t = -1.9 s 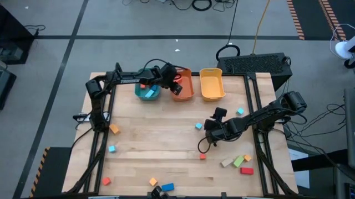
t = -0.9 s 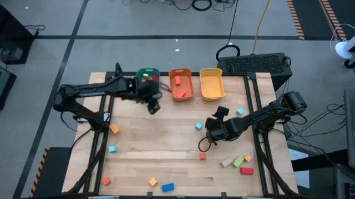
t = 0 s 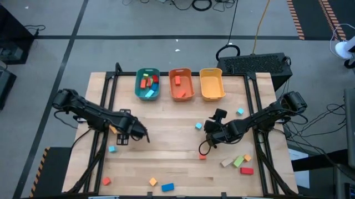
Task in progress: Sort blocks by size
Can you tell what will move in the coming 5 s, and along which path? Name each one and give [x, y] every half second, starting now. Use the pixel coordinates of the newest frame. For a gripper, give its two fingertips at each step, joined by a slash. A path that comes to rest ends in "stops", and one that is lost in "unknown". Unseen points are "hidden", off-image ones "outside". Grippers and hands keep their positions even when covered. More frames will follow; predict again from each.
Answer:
orange rectangular block: [114, 129] hidden hidden hidden hidden hidden hidden hidden hidden [179, 83] [178, 81]
robot's left gripper: [125, 123]/[124, 133] [118, 125]/[115, 135] [118, 126]/[114, 135] [116, 125]/[113, 134] [117, 126]/[114, 133] [119, 127]/[118, 132] [133, 126]/[133, 130] [156, 114]/[157, 119] [171, 92]/[172, 97] [180, 83]/[182, 87] [178, 80]/[181, 85]
robot's right gripper: [207, 125]/[209, 118] [206, 125]/[209, 118] [206, 125]/[209, 118] [206, 126]/[209, 119] [206, 127]/[208, 120] [206, 127]/[208, 120] [204, 127]/[207, 120] [201, 128]/[204, 121] stops

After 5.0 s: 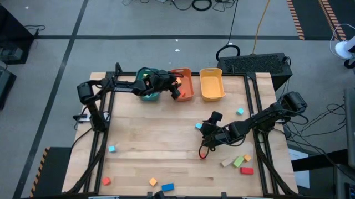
orange rectangular block: [178, 81] [182, 88] stops
robot's left gripper: [178, 80]/[181, 85] [178, 80]/[182, 85] [185, 86]/[188, 91] [189, 92]/[191, 97] [191, 101]/[194, 107] [193, 115]/[194, 121] [190, 124]/[191, 131] [190, 126]/[191, 133] [189, 126]/[190, 133] [189, 127]/[189, 134] [190, 130]/[190, 137]
robot's right gripper: [200, 128]/[203, 121] [200, 128]/[203, 121] [200, 129]/[202, 122] [199, 128]/[201, 121] [201, 131]/[204, 124] [210, 139]/[211, 131] [220, 146]/[221, 139] [231, 162]/[229, 154] [229, 165]/[227, 157] [223, 158]/[223, 154] [212, 142]/[213, 139]

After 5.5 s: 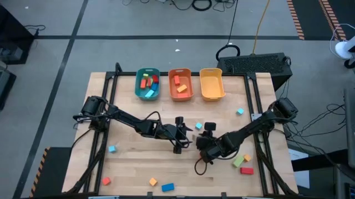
plain wooden rectangular block: [196, 139] [191, 137] [191, 136] [191, 131] [190, 118] [185, 98] [182, 86] [181, 82] [180, 81] hidden [178, 88]
robot's left gripper: [193, 131]/[192, 142] [193, 129]/[192, 141] [193, 132]/[192, 138] [192, 129]/[193, 134] [190, 116]/[190, 120] [184, 94]/[185, 98] [180, 83]/[182, 87] [179, 80]/[181, 84] [178, 80]/[181, 84] [177, 79]/[181, 85] [181, 86]/[184, 94]
robot's right gripper: [199, 138]/[199, 134] [193, 137]/[194, 133] [192, 137]/[193, 133] [206, 131]/[208, 124] [216, 129]/[219, 122] [214, 131]/[218, 124] [214, 131]/[217, 125] [213, 132]/[217, 125] [213, 132]/[217, 125] [213, 131]/[217, 125] [214, 134]/[217, 127]

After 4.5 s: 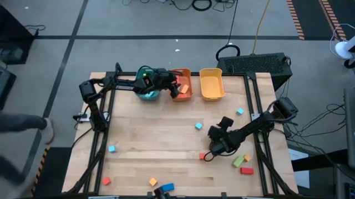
light green rectangular block: [239, 161] [239, 161] [239, 161] [239, 161] [239, 161] hidden [229, 165] [223, 163] [211, 153] [201, 145] [194, 140]
robot's left gripper: [177, 79]/[181, 85] [181, 86]/[184, 94] [187, 108]/[189, 117] [190, 124]/[191, 134] [193, 134]/[194, 143] [193, 134]/[194, 144] [193, 134]/[194, 144] [193, 136]/[193, 145] [193, 137]/[193, 147] [192, 138]/[191, 148] [192, 134]/[192, 145]
robot's right gripper: [213, 131]/[217, 125] [214, 134]/[217, 127] [228, 146]/[229, 138] [242, 157]/[241, 149] [243, 160]/[240, 152] [240, 164]/[236, 155] [234, 165]/[231, 159] [225, 165]/[223, 159] [215, 156]/[214, 151] [203, 145]/[203, 141] [196, 142]/[196, 138]

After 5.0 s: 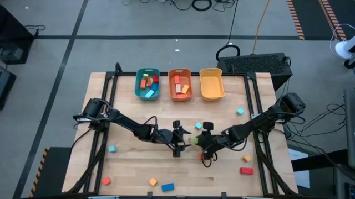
light green rectangular block: [194, 140] [192, 138] [192, 137] [190, 124] [184, 102] [179, 86] [182, 81] stops
robot's left gripper: [192, 134]/[192, 145] [192, 133]/[193, 142] [193, 135]/[193, 140] [189, 126]/[190, 131] [183, 100]/[185, 104] [177, 83]/[179, 87] [180, 77]/[182, 80] [179, 79]/[181, 82] [179, 79]/[182, 84] [180, 79]/[182, 84] [189, 94]/[190, 100]
robot's right gripper: [196, 142]/[196, 138] [194, 141]/[194, 136] [194, 141]/[194, 135] [201, 139]/[202, 133] [200, 138]/[201, 133] [199, 138]/[201, 133] [198, 138]/[199, 132] [198, 138]/[199, 132] [198, 137]/[199, 131] [200, 137]/[201, 131] [216, 147]/[216, 141]

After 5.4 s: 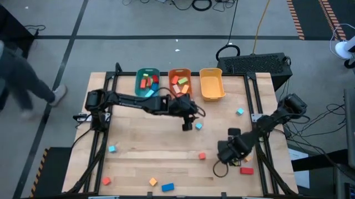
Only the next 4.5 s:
red rectangular block: [247, 171] hidden hidden hidden [226, 157] [218, 147] [210, 137] [204, 131] [200, 126] [200, 122]
robot's left gripper: [198, 109]/[199, 117] [198, 122]/[198, 130] [200, 130]/[200, 138] [197, 136]/[197, 144] [200, 142]/[199, 149] [200, 136]/[202, 142] [200, 129]/[203, 135] [197, 123]/[202, 131] [198, 121]/[202, 128] [199, 119]/[201, 123]
robot's right gripper: [232, 151]/[232, 145] [246, 171]/[245, 165] [249, 175]/[249, 168] [247, 174]/[247, 168] [232, 164]/[232, 160] [217, 147]/[218, 143] [205, 134]/[205, 130] [200, 130]/[201, 125] [199, 127]/[200, 123] [199, 124]/[200, 119]

